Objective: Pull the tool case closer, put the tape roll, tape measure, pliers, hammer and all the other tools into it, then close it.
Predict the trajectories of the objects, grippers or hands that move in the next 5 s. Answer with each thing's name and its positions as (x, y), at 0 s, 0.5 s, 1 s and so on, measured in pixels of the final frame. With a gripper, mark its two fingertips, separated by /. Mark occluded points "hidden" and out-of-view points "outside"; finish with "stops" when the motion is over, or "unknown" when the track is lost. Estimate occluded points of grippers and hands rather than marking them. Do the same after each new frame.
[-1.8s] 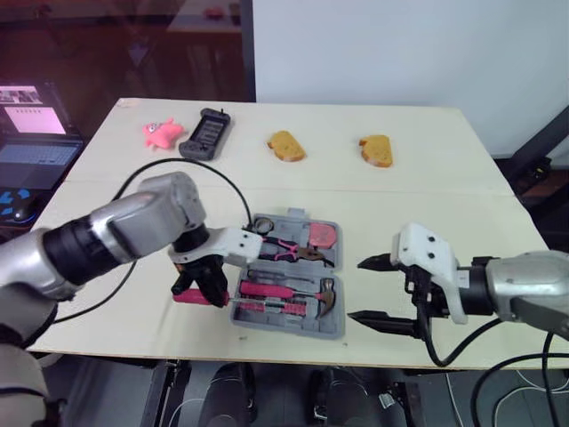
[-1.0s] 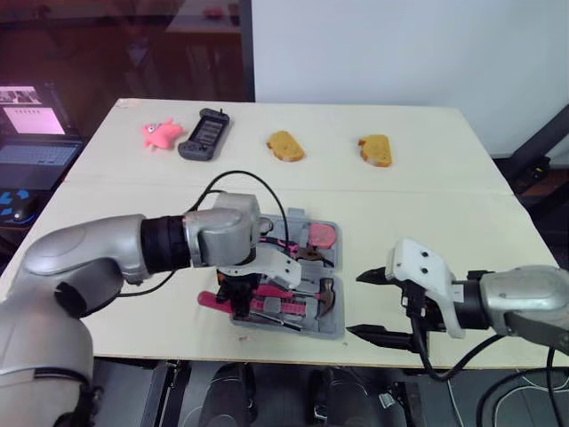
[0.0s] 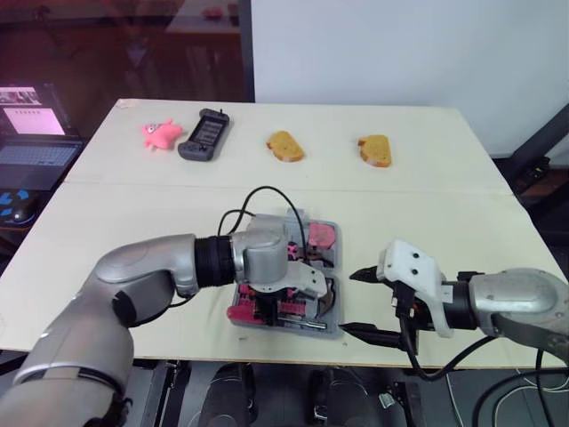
pink-handled screwdriver: (273, 318) (280, 319) (285, 318) stops
left gripper: (270, 325)/(272, 315) (277, 326)/(279, 317) (282, 326)/(284, 316) (285, 324)/(287, 314) (284, 323)/(286, 311) (277, 316)/(281, 293) (273, 308)/(278, 282) (282, 298)/(283, 293) (283, 309)/(284, 304) (287, 313)/(288, 309) (267, 305)/(268, 302)
right gripper: (338, 326)/(349, 278) (346, 340)/(355, 289) (369, 354)/(376, 304) (370, 354)/(377, 304) (368, 348)/(374, 298) (367, 342)/(372, 291) (367, 334)/(370, 284) (371, 323)/(372, 272) (372, 322)/(373, 272) (373, 324)/(374, 274) (375, 317)/(376, 277)

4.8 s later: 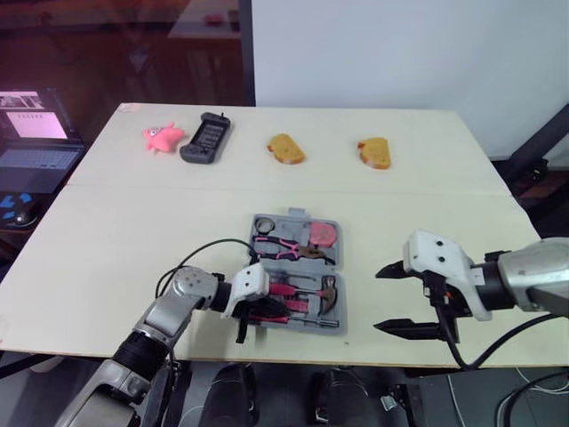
pink-handled screwdriver: (285, 317) (285, 317) (285, 317) (285, 317) (285, 317) (290, 321) (293, 332) (293, 341) (292, 346) stops
grey tool case: (290, 276) (290, 276) (290, 276) (290, 276) (290, 276) (293, 277) (296, 284) (297, 292) (298, 296) stops
pink-handled hammer: (291, 292) (291, 292) (291, 292) (291, 292) (291, 292) (293, 294) (296, 303) (297, 311) (297, 315) stops
pink and black pliers: (292, 251) (292, 251) (292, 251) (292, 251) (292, 251) (290, 254) (291, 261) (292, 267) stops
pink tape measure: (323, 235) (323, 235) (323, 235) (323, 235) (323, 235) (320, 234) (320, 239) (323, 246) (324, 249) stops
black tape roll: (263, 225) (263, 225) (263, 225) (263, 225) (263, 225) (260, 229) (259, 236) (261, 242) stops
clear tester screwdriver: (281, 275) (281, 275) (281, 275) (281, 275) (281, 275) (282, 279) (284, 288) (285, 294) (285, 298) stops
pink bit holder: (275, 303) (275, 303) (275, 303) (275, 303) (275, 303) (279, 308) (282, 318) (282, 326) (282, 331) stops
left gripper: (290, 315)/(291, 311) (234, 290)/(234, 287) (178, 265)/(178, 262) (213, 264)/(213, 261) (243, 263)/(243, 261) (249, 268)/(249, 265) (253, 277)/(253, 274) (254, 282)/(254, 280) (254, 285)/(254, 283) (248, 287)/(248, 284) (233, 292)/(233, 289)
right gripper: (373, 326)/(375, 276) (377, 304)/(378, 278) (380, 283)/(380, 280) (361, 277)/(361, 274) (343, 271)/(343, 268) (333, 269)/(334, 267) (334, 276)/(335, 274) (336, 284)/(337, 282) (337, 289)/(338, 286) (342, 293)/(343, 290) (361, 296)/(364, 291)

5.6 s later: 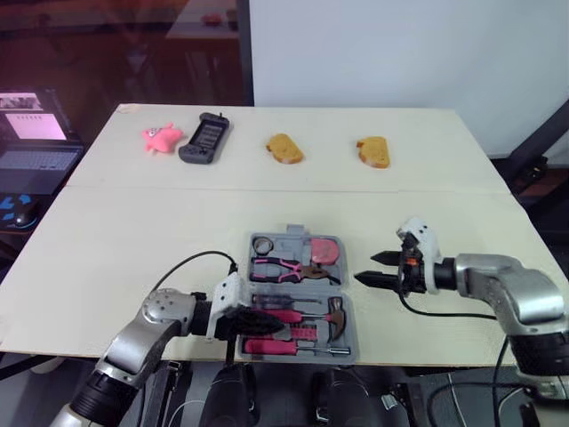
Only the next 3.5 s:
grey tool case: (297, 298) (296, 298) (295, 298) (294, 297) (292, 295) (292, 298) (293, 310) (293, 324)
pink tape measure: (324, 251) (321, 251) (318, 250) (319, 248) (323, 247) (326, 254) (331, 272) hidden
black tape roll: (262, 246) (260, 246) (256, 247) (254, 244) (252, 241) (250, 249) (250, 268) hidden
left gripper: (284, 327)/(284, 324) (283, 327)/(283, 324) (283, 329)/(283, 325) (285, 329)/(285, 325) (279, 326)/(279, 323) (242, 313)/(242, 310) (198, 270)/(198, 267) (185, 284)/(185, 281)
right gripper: (354, 276)/(370, 257) (332, 262)/(349, 254) (315, 250)/(331, 248) (307, 239)/(315, 240) (309, 231)/(314, 233) (310, 235)/(316, 238) (325, 258)/(330, 257) (362, 308)/(365, 281)

